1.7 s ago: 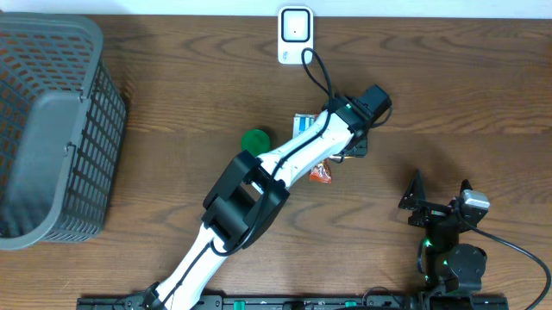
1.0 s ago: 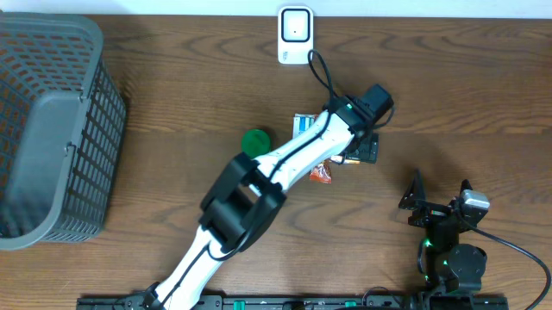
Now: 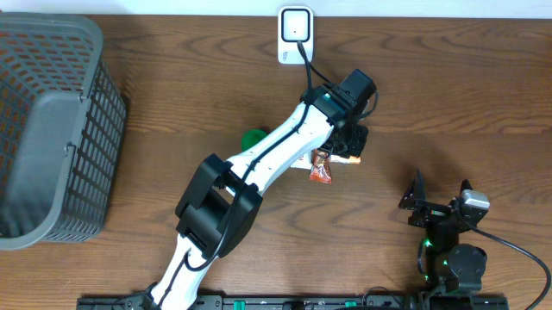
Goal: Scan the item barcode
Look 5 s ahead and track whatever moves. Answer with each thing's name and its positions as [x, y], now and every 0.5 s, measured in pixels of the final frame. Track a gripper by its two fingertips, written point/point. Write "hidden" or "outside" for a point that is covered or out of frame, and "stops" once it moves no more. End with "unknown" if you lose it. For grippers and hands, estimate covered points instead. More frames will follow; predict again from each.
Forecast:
robot's left gripper: [350, 151]/[351, 152] [341, 147]/[343, 147] [334, 157]/[335, 157] [331, 155]/[332, 155] [341, 133]/[342, 134] [338, 150]/[339, 150] [289, 51]/[336, 59] [9, 19]/outside outside outside outside
robot's right gripper: [419, 171]/[462, 181] [419, 171]/[462, 181] [419, 171]/[462, 181] [419, 171]/[462, 181] [419, 171]/[462, 181] [419, 171]/[462, 181] [419, 171]/[462, 181] [419, 171]/[462, 181] [425, 166]/[469, 175] [392, 168]/[429, 170] [353, 123]/[397, 124]

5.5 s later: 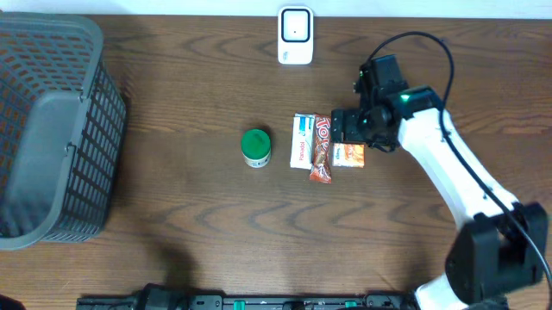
small orange packet: [348, 155] [348, 155] [348, 155] [351, 159] [346, 170] [337, 180] hidden hidden hidden hidden [307, 7]
robot's right gripper: [333, 132]/[373, 135] [333, 147]/[372, 151] [333, 151]/[371, 154] [339, 152]/[364, 155] [337, 160]/[361, 164] [323, 178]/[344, 185] [305, 148]/[324, 152] [299, 54]/[316, 54] [303, 0]/outside [298, 22]/[316, 22] [297, 9]/[317, 10]

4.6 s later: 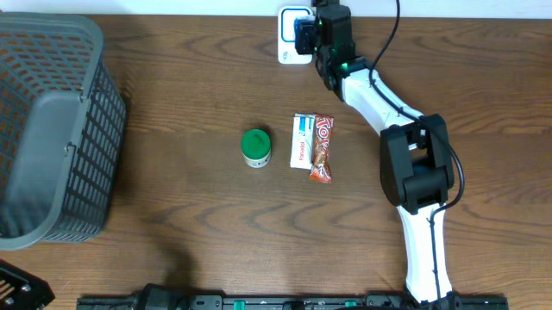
small orange packet: hidden [307, 7] [308, 9] hidden [521, 123] hidden hidden [543, 167] stops
robot's left gripper: outside outside outside outside outside outside/[22, 265] [47, 195]/[104, 173] [98, 195]/[136, 173] [119, 201]/[149, 177] [122, 203]/[151, 179] [124, 207]/[153, 182]
robot's right gripper: [296, 19]/[315, 19] [298, 6]/[319, 7] [306, 18]/[322, 19] [423, 37]/[443, 42] [536, 132]/outside [544, 152]/outside [485, 79]/[525, 103] [284, 100]/[326, 102] [243, 126]/[286, 128] [232, 142]/[272, 141] [239, 154]/[278, 150]

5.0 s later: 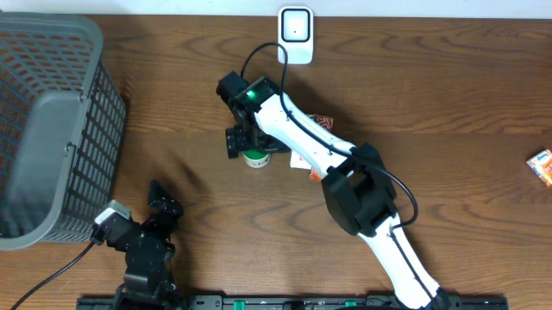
white jar with green lid: [256, 148] [258, 148] [261, 152] [270, 164] [272, 162] [268, 162] hidden hidden hidden hidden hidden
robot's right gripper: [239, 154]/[278, 150] [245, 155]/[273, 151] [249, 159]/[273, 156] [258, 170]/[283, 169] [254, 167]/[279, 168] [252, 167]/[276, 168] [261, 127]/[285, 125] [281, 38]/[308, 34] [282, 4]/[307, 5] [285, 10]/[309, 10] [294, 25]/[319, 23]

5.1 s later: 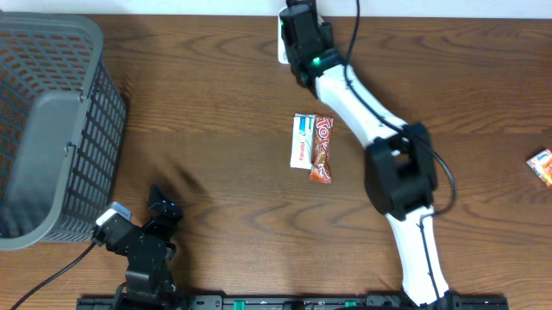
white jar with green lid: hidden hidden [483, 115] [526, 147] [526, 163] stops
robot's right gripper: [300, 31]/[325, 28] [373, 70]/[402, 68] [492, 105]/[519, 117] [518, 159]/[534, 180] [507, 146]/[529, 181] outside [380, 106]/[421, 120] [312, 160]/[351, 146] [307, 176]/[340, 157] [305, 171]/[334, 149] [317, 162]/[334, 145]

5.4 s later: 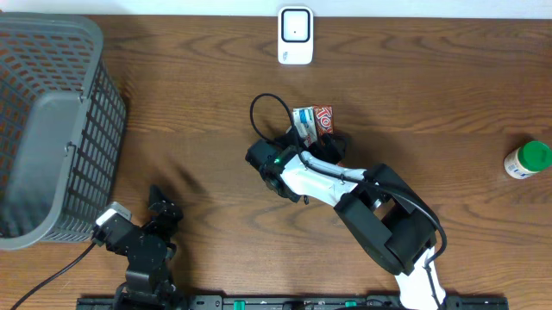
red-orange chocolate bar: [328, 139] [328, 139] [327, 135] [324, 141] [323, 144] [329, 149] [336, 158] [344, 167] stops
white and blue Panadol box: [307, 134] [308, 134] [307, 133] [303, 133] [293, 133] [285, 133] stops
robot's right gripper: [324, 161]/[345, 141] [332, 168]/[356, 149] [327, 158]/[347, 143] [350, 153]/[350, 153] [321, 161]/[321, 161] [343, 167]/[343, 167] [350, 167]/[350, 167] [365, 169]/[395, 179] [373, 149]/[373, 149] [343, 156]/[343, 156] [342, 161]/[342, 161]

